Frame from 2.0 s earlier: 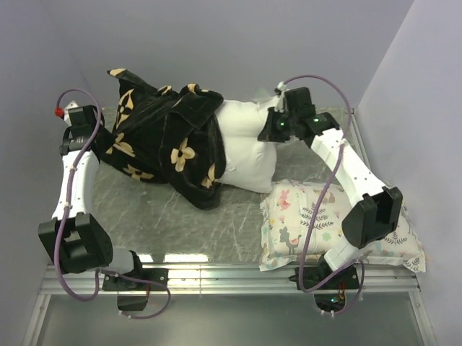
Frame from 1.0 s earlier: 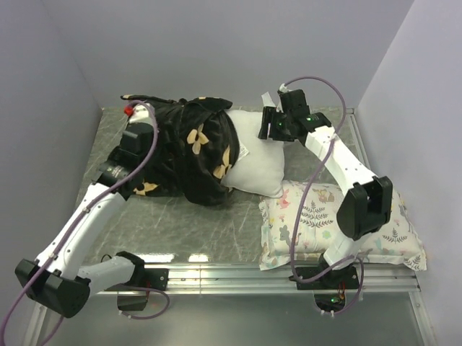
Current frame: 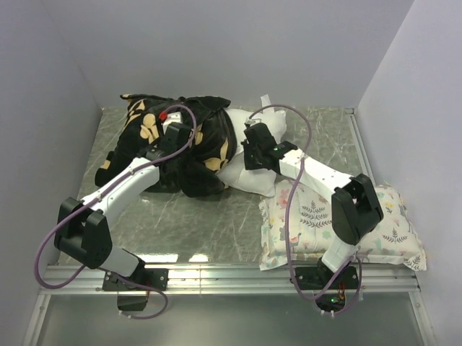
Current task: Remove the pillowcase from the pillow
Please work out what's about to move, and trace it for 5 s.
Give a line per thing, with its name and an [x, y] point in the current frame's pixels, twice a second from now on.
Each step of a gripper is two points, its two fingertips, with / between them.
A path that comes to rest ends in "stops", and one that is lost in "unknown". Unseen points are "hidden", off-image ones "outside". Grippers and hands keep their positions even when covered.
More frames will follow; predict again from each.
black floral pillowcase: [170, 146] [146, 151] [162, 156] [173, 157] [177, 157] [180, 151] [184, 149] [188, 146] [182, 147] [178, 150] [184, 149]
white pillow: [217, 150] [210, 136] [228, 148] [234, 151] [234, 152] [238, 147] [244, 150] [248, 154] [248, 157] [246, 158] [242, 155]
left gripper: [186, 163]/[183, 166] [122, 155]/[119, 159] [143, 157]/[141, 161] [158, 161]/[155, 165] [165, 161]/[162, 165] [177, 159]/[171, 173] [180, 163]/[176, 173] [169, 159]/[167, 163] [137, 150]/[134, 155] [127, 147]/[125, 152] [160, 152]/[156, 166]
right gripper: [246, 167]/[250, 168] [255, 140]/[259, 141] [279, 153]/[283, 155] [263, 164]/[275, 165] [235, 177]/[246, 181] [230, 163]/[236, 165] [236, 152]/[240, 153] [240, 147]/[244, 147] [249, 146]/[254, 148] [254, 146]/[259, 149] [250, 144]/[254, 146]

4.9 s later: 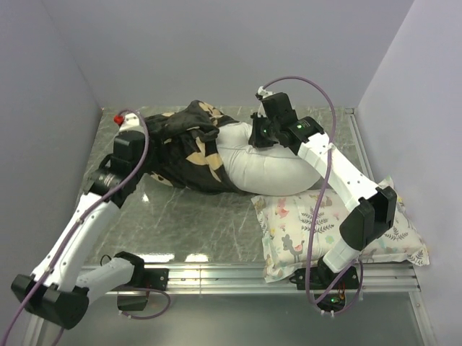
black floral pillowcase: [185, 149] [180, 147] [179, 139] [171, 123] [174, 138] [177, 143] [177, 145] [174, 145] [171, 143] [154, 154] [152, 162]
white pillow: [243, 155] [241, 152] [240, 149] [231, 141] [231, 147] [227, 147] [226, 145] [223, 142] [223, 142] [223, 148] [226, 151]
left gripper: [157, 149]/[153, 164] [179, 172]/[173, 182] [186, 175]/[183, 179] [156, 147]/[153, 152] [164, 152]/[162, 157] [179, 151]/[176, 155] [171, 148]/[168, 153] [193, 148]/[186, 160] [183, 149]/[179, 156] [133, 155]/[131, 159] [127, 167]/[124, 171]
right gripper: [250, 144]/[254, 146] [249, 141]/[253, 142] [248, 137]/[252, 139] [249, 119]/[254, 121] [237, 121]/[248, 121] [244, 135]/[259, 135] [235, 153]/[248, 152] [234, 152]/[240, 152] [235, 147]/[239, 147] [240, 135]/[245, 137] [239, 147]/[250, 146]

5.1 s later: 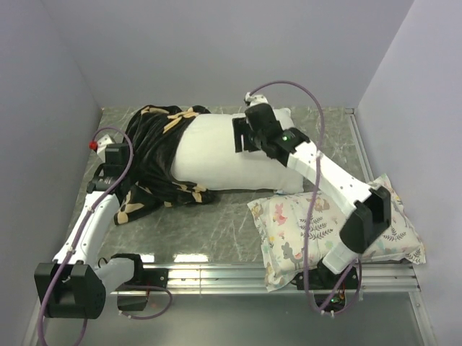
black floral pillowcase: [153, 163] [154, 164] [154, 162] [162, 162] [159, 156] [145, 172] [149, 176] [153, 178] [156, 177] [152, 179] [152, 179]
white pillow: [227, 151] [227, 151] [226, 143] [233, 143] [240, 151] [248, 156] [262, 139] [259, 140] [248, 149] stops
left gripper: [130, 171]/[127, 175] [130, 169]/[127, 174] [153, 163]/[148, 177] [171, 186]/[168, 189] [148, 167]/[145, 171] [116, 174]/[114, 178] [100, 175]/[98, 180] [95, 179]/[94, 184] [109, 173]/[106, 191] [153, 157]/[170, 181] [180, 171]/[189, 198]
right gripper: [238, 152]/[250, 151] [217, 184]/[229, 181] [219, 161]/[223, 162] [221, 152]/[225, 153] [233, 148]/[238, 149] [261, 138]/[266, 140] [278, 123]/[283, 126] [265, 131]/[270, 134] [237, 152]/[247, 154] [254, 164]/[273, 168] [270, 187]/[289, 193]

